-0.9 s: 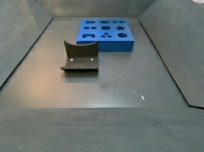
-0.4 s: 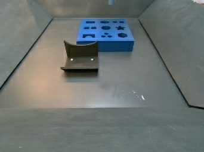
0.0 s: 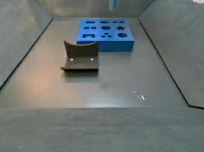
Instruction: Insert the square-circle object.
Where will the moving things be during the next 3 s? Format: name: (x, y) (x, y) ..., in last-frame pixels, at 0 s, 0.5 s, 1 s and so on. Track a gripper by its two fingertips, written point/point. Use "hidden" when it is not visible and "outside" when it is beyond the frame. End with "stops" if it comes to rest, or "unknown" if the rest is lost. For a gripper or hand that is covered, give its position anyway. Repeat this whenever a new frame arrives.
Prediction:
light blue square-circle peg: (113, 4) (121, 5) (120, 6) (120, 6) (119, 8) (120, 10) (119, 11)
robot gripper: outside outside outside outside outside (120, 6)/(120, 4) (120, 10)/(119, 8)

